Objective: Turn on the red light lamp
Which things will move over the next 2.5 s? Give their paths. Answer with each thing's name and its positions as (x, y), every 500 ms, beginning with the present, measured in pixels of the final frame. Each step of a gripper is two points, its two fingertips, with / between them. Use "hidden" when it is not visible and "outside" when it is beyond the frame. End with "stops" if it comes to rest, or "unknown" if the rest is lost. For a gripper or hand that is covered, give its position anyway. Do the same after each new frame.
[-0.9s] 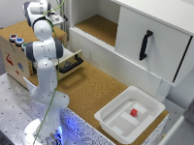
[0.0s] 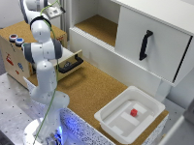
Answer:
gripper: (46, 23)/(37, 27) (33, 25)/(23, 27) (19, 27)/(7, 29) (16, 28)/(6, 29) (12, 29)/(9, 30) (12, 32)/(12, 32)

